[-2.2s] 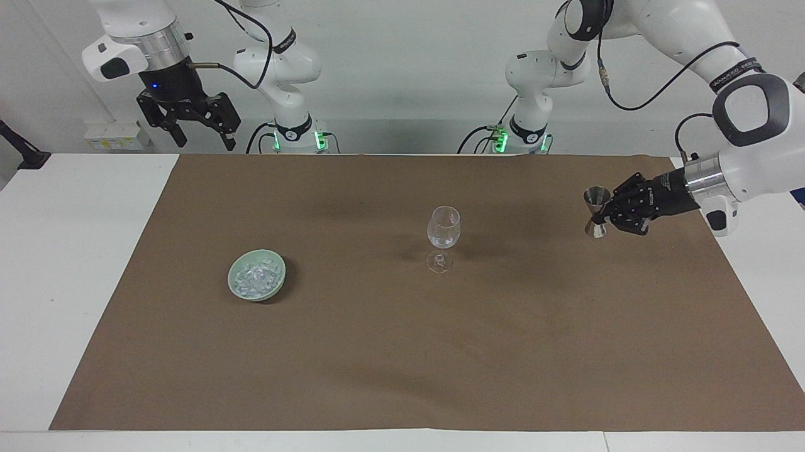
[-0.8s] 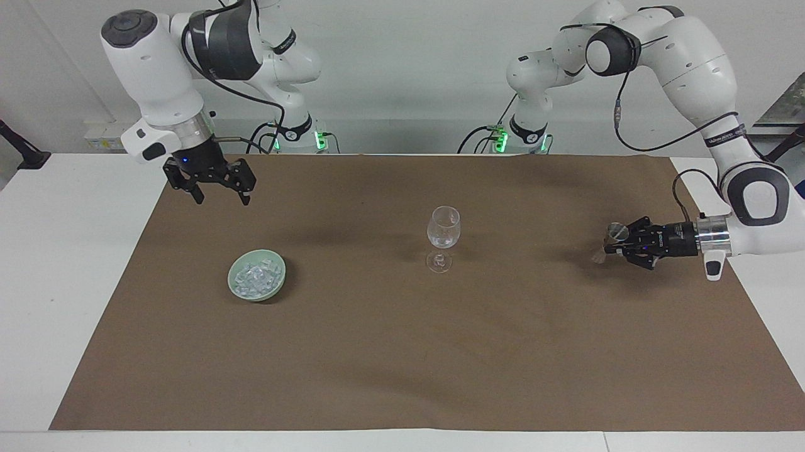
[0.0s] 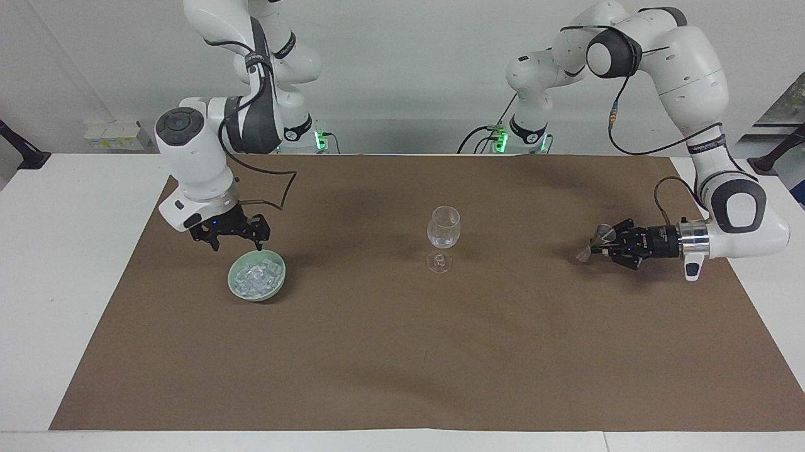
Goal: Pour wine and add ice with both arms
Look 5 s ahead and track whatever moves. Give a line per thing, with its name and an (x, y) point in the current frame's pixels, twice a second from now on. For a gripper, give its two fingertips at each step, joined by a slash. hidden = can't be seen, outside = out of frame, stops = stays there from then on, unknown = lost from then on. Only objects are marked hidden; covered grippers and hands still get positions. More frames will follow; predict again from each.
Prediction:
clear ice cube: (257, 271) (257, 271) (257, 271) (257, 271) (257, 271) (252, 266) (239, 248) (232, 209) (236, 187) (280, 178) (345, 168)
robot's left gripper: (591, 251)/(591, 244) (589, 255)/(589, 248) (586, 253)/(585, 246) (584, 250)/(584, 243) (582, 250)/(582, 243) (581, 249)/(581, 242) (581, 249)/(581, 242) (582, 252)/(581, 239) (586, 256)/(585, 232) (599, 254)/(601, 227) (632, 253)/(635, 227)
robot's right gripper: (219, 248)/(259, 248) (232, 261)/(270, 260) (237, 267)/(273, 264) (248, 273)/(274, 270) (252, 274)/(263, 273) (247, 271)/(259, 270) (234, 250)/(246, 250) (225, 209)/(238, 209) (225, 189)/(239, 189) (276, 181)/(290, 181) (338, 164)/(351, 164)

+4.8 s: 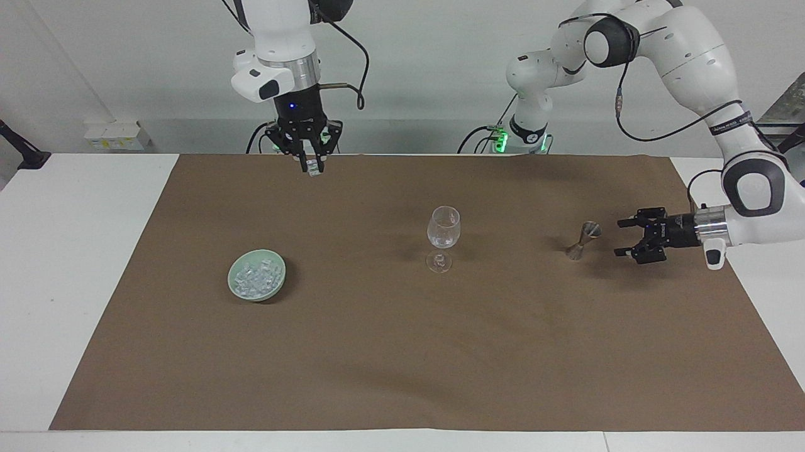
clear ice cube: (313, 167) (390, 170) (433, 185) (443, 202) (445, 212) stops
robot's left gripper: (616, 252)/(619, 226) (649, 252)/(652, 228) (678, 245)/(685, 228) (698, 230)/(711, 218) (692, 199)/(724, 195) (671, 169)/(713, 168) (629, 158)/(677, 158) (617, 157)/(664, 157) (617, 158)/(663, 160) (621, 156)/(668, 158) (623, 157)/(670, 158)
robot's right gripper: (308, 169)/(322, 169) (387, 168)/(400, 168) (429, 186)/(441, 186) (437, 208)/(449, 207) (438, 212)/(449, 212) (440, 222)/(452, 222) stops

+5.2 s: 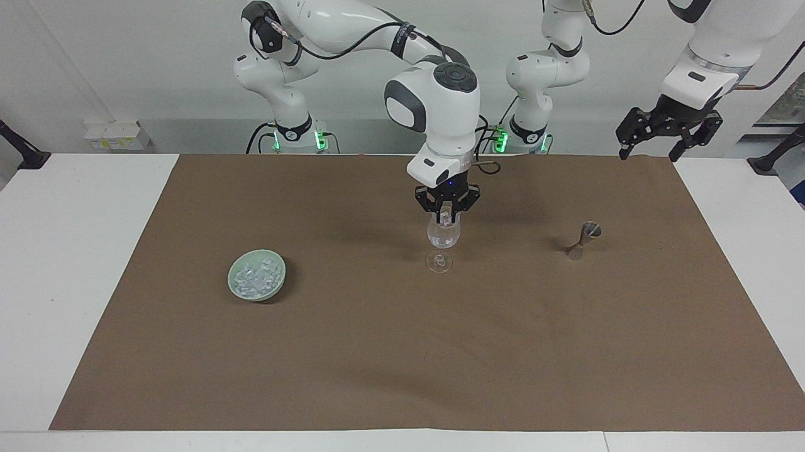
clear ice cube: (447, 218) (443, 234) stops
robot's right gripper: (439, 221)/(452, 220) (438, 221)/(452, 220) (438, 220)/(453, 220) (437, 216)/(453, 215) (430, 201)/(449, 200) (365, 196)/(393, 199) (286, 165)/(331, 170) (245, 151)/(290, 155) (222, 149)/(267, 155) (203, 131)/(249, 137) (204, 131)/(250, 135)

